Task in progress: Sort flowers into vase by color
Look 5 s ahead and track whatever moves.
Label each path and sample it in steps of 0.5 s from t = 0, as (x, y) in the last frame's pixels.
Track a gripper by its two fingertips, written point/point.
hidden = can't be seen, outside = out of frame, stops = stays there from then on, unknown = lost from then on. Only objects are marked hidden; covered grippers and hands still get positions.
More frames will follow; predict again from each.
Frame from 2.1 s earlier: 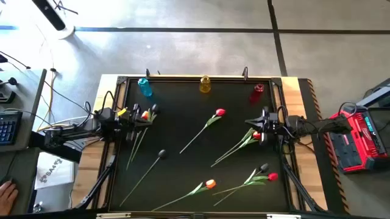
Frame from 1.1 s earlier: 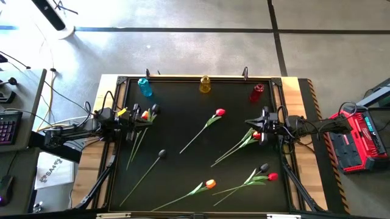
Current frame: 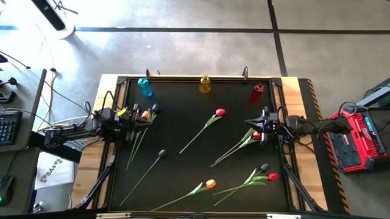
robot's left gripper: (153, 124)/(153, 124) (152, 122)/(152, 122) (152, 113)/(152, 113) (147, 102)/(147, 102) (146, 99)/(146, 99) (146, 99)/(146, 99) (152, 102)/(152, 102) (160, 101)/(160, 101) (167, 98)/(169, 99) (175, 100)/(176, 103) (180, 112)/(182, 115)
robot's right gripper: (245, 121)/(245, 121) (245, 121)/(245, 121) (246, 120)/(246, 120) (246, 117)/(246, 117) (249, 114)/(249, 114) (252, 105)/(252, 105) (247, 112)/(248, 111) (246, 105)/(246, 105) (234, 102)/(237, 101) (228, 105)/(233, 104) (231, 121)/(237, 119)

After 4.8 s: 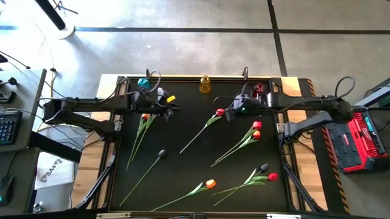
red tulip: (206, 127) (206, 127) (206, 127) (206, 127) (208, 124) (212, 117) (216, 111) (228, 103) (227, 105) (247, 94) (267, 73)
robot's left gripper: (179, 108)/(181, 110) (181, 117)/(183, 120) (194, 124)/(196, 128) (204, 126)/(206, 129) (203, 126)/(204, 128) (204, 125)/(204, 126) (216, 111)/(216, 111) (225, 106)/(225, 106) (225, 108)/(225, 109) (221, 108)/(222, 111) (220, 106)/(222, 108)
robot's right gripper: (231, 113)/(236, 112) (226, 130)/(232, 128) (229, 127)/(234, 125) (236, 129)/(242, 127) (231, 134)/(237, 133) (230, 133)/(235, 132) (231, 118)/(235, 118) (227, 104)/(230, 102) (228, 102)/(228, 102) (249, 90)/(249, 90) (270, 68)/(270, 68)

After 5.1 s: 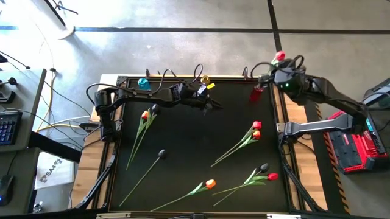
red tulip: (271, 69) (271, 66) (271, 65) (269, 67) (267, 70) (266, 74) (265, 79) (264, 84) stops
robot's left gripper: (220, 105)/(222, 108) (220, 102)/(222, 105) (216, 102)/(219, 104) (216, 104)/(218, 107) (215, 105)/(218, 108) (213, 106)/(215, 109) (213, 105)/(215, 108) (207, 110)/(208, 113) (208, 107)/(210, 110) (213, 124)/(214, 129) (212, 129)/(213, 133)
robot's right gripper: (273, 65)/(273, 65) (274, 64)/(274, 64) (274, 61)/(274, 61) (270, 63)/(270, 63) (270, 68)/(270, 68) (269, 72)/(272, 72) (265, 72)/(274, 72) (263, 69)/(271, 69) (262, 77)/(270, 76) (254, 98)/(261, 96) (251, 108)/(259, 106)

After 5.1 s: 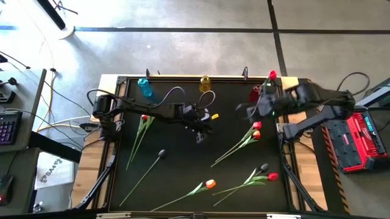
red tulip: (250, 184) (250, 184) (250, 184) (250, 184) (250, 184) (250, 184) (245, 188) (232, 157) (221, 145) (218, 136) (218, 107)
orange tulip: (189, 194) (189, 194) (189, 194) (189, 194) (189, 194) (189, 194) (182, 199) stops
robot's left gripper: (211, 130)/(212, 134) (201, 133)/(201, 137) (200, 134)/(201, 137) (198, 137)/(198, 140) (200, 135)/(200, 139) (201, 135)/(201, 138) (208, 135)/(208, 139) (213, 134)/(211, 141) (211, 132)/(209, 141) (210, 131)/(210, 131) (212, 118)/(212, 118)
robot's right gripper: (250, 114)/(258, 112) (241, 154)/(249, 154) (242, 183)/(248, 181) (258, 184)/(259, 179) (264, 182)/(264, 176) (267, 181)/(266, 178) (261, 189)/(261, 189) (243, 166)/(243, 166) (229, 154)/(229, 154) (226, 150)/(226, 149) (233, 112)/(235, 111)

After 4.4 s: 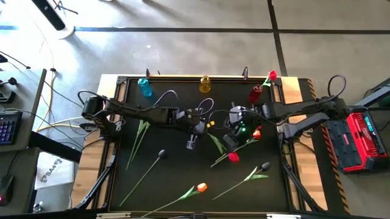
red tulip: (218, 142) (218, 113) (218, 83) (221, 82) (219, 83) (219, 85) (218, 92) (210, 92) (206, 85) stops
robot's left gripper: (210, 132)/(210, 133) (210, 122)/(210, 122) (220, 96)/(220, 96) (223, 93)/(223, 93) (224, 100)/(224, 100) (224, 102)/(224, 102) (223, 105)/(223, 106) (217, 99)/(217, 104) (212, 91)/(213, 95) (209, 84)/(211, 90) (208, 84)/(210, 89)
robot's right gripper: (226, 151)/(227, 151) (229, 123)/(231, 121) (244, 91)/(246, 89) (228, 86)/(232, 83) (219, 85)/(223, 82) (221, 85)/(221, 85) (221, 90)/(221, 90) (220, 101)/(220, 101) (221, 105)/(221, 105) stops

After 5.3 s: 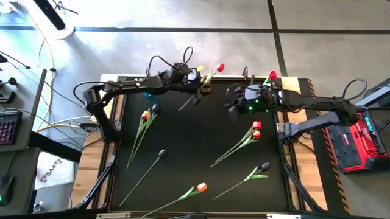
red tulip: (205, 83) (197, 82) (204, 82) (210, 82) (227, 75) (246, 66) (266, 58) (270, 60) (274, 62) (274, 67) (268, 73)
robot's left gripper: (209, 87)/(211, 92) (201, 85)/(203, 90) (203, 92)/(205, 97) (214, 89)/(215, 97) (216, 97)/(215, 106) (214, 94)/(215, 101) (209, 101)/(210, 108) (209, 100)/(211, 106) (209, 101)/(211, 107) (208, 98)/(210, 104) (207, 96)/(210, 101)
robot's right gripper: (225, 105)/(225, 105) (228, 96)/(228, 96) (248, 76)/(248, 76) (240, 78)/(241, 76) (217, 82)/(219, 75) (220, 78)/(220, 77) (270, 46)/(270, 46) (277, 52)/(277, 52) (278, 54)/(278, 54) (278, 59)/(278, 59) (270, 63)/(274, 62)

